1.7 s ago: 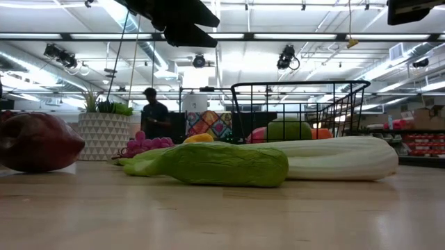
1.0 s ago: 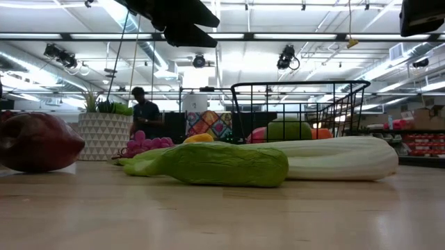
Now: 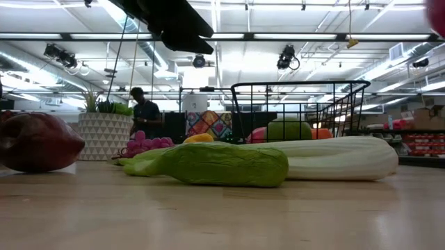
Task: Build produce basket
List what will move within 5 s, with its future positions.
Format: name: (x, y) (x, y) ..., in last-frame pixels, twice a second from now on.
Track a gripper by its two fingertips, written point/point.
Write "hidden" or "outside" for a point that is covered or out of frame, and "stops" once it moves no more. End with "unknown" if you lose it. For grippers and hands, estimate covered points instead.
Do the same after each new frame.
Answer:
bright red round fruit: (444, 10) hidden hidden hidden hidden hidden (280, 12) (287, 37) (299, 78) (310, 118) (309, 125)
green apple: (288, 138) (288, 138) (288, 138) (288, 138) (288, 138) (288, 138) (288, 138) (283, 138) (274, 138) (266, 138) (263, 138)
robot's left gripper: (214, 51)/(213, 33) (214, 51)/(213, 33) (212, 54)/(211, 36) (210, 57)/(208, 41) (206, 62)/(204, 47) stops
robot's right gripper: outside outside outside outside outside outside outside (304, 35)/(305, 36) (308, 89)/(311, 91) (315, 104)/(317, 106) (302, 100)/(304, 101)

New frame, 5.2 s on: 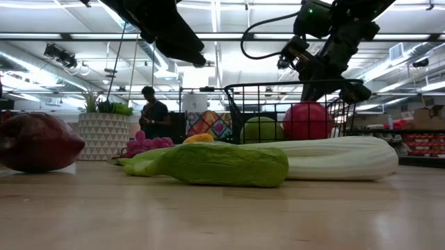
bright red round fruit: (308, 124) (306, 123) (303, 122) (312, 128) (320, 136) stops
black wire basket: (294, 122) (294, 122) (294, 122) (300, 121) stops
green apple: (262, 138) (262, 138) (262, 138) (267, 136) (271, 136) stops
robot's left gripper: (206, 62)/(203, 48) (206, 62)/(204, 48) (206, 62)/(203, 48) (206, 62)/(203, 48) (206, 62)/(204, 48) (206, 62)/(203, 48) (206, 62)/(204, 47) (206, 62)/(204, 47) (209, 58)/(210, 38) (192, 71)/(196, 43) (153, 54)/(156, 29)
robot's right gripper: (300, 103)/(302, 104) (298, 104)/(299, 105) (296, 103)/(298, 104) (299, 109)/(306, 113) (284, 87)/(309, 106) (265, 54)/(279, 74) (253, 42)/(263, 62) (263, 34)/(263, 47) (259, 26)/(258, 39) (263, 33)/(261, 47) (280, 24)/(279, 26)

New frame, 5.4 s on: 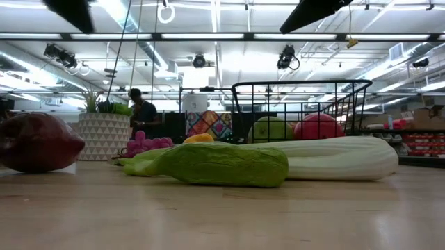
red-yellow apple: hidden hidden hidden hidden hidden hidden (71, 83) (173, 33) (227, 13) (256, 19) (272, 18)
robot's left gripper: (88, 32)/outside (22, 47)/outside outside outside outside outside (112, 71)/(48, 88) (199, 31)/(174, 47) (239, 16)/(228, 14) (268, 24)/(261, 15) (283, 24)/(276, 6)
robot's right gripper: (283, 31)/(283, 31) (270, 18)/(271, 20) (269, 18)/(271, 20) (268, 17)/(270, 19) (268, 15)/(269, 19) (287, 19)/(287, 21) (308, 28)/(310, 31) (338, 28)/(335, 32) (349, 33)/(344, 38) (356, 31)/(353, 40) outside/(336, 2)

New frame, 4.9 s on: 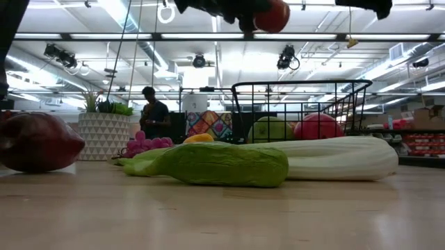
red-yellow apple: (271, 15) (275, 27) (279, 32) (283, 28) (269, 44) (260, 51) (274, 39) (281, 64) (281, 105) (284, 102) (286, 117)
robot's left gripper: (281, 20)/(272, 5) (283, 40)/(282, 14) (277, 53)/(288, 23) (282, 45)/(295, 12) (278, 53)/(289, 24) (265, 53)/(269, 51) (284, 27)/(267, 44) (288, 82)/(286, 93) (287, 103)/(285, 116) (289, 101)/(290, 113) (295, 90)/(300, 103)

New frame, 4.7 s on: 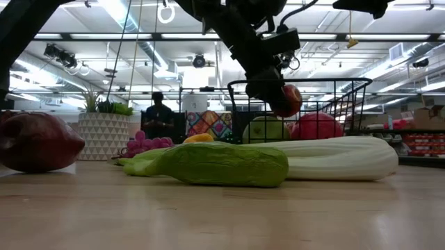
red-yellow apple: (285, 101) (286, 119) stops
dark red apple: (38, 142) (38, 142) (38, 142) (38, 142) (38, 142) (38, 142) (38, 142) (38, 142) (41, 142) (51, 137) (48, 136)
robot's left gripper: (291, 98)/(292, 110) (294, 90)/(298, 105) (265, 35)/(273, 42) (216, 49)/(215, 52) (134, 57)/(141, 52) outside (30, 66)/(60, 72) (39, 107)/(64, 110) (35, 146)/(61, 137) (59, 142)/(76, 123) (57, 143)/(73, 124)
robot's right gripper: outside/(334, 6) outside/(334, 6) outside/(334, 6) outside/(334, 3) outside outside outside outside outside outside outside

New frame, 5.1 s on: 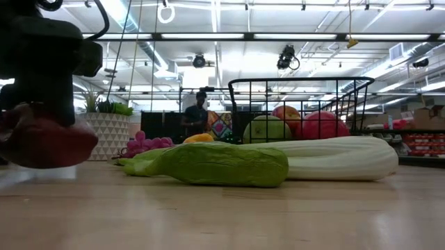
dark red apple: (47, 136) (26, 140) (51, 123) (146, 69) (167, 54) (189, 40) (207, 28) (219, 21) (232, 14) (235, 31) (262, 55)
robot's left gripper: (53, 143)/(69, 124) (36, 147)/(35, 126) (65, 131)/(58, 106) (159, 73)/(143, 55) (202, 35)/(175, 58) (214, 8)/(191, 49) (217, 6)/(193, 46) (221, 5)/(199, 1) (237, 23)/outside (234, 47)/(242, 9) (254, 62)/(267, 29)
robot's right gripper: outside outside outside outside outside/(326, 10) (338, 19)/(335, 31) (338, 19)/(335, 31) (336, 14)/(333, 26) (335, 11)/(331, 23) (335, 11)/(331, 23) (332, 1)/(328, 14)

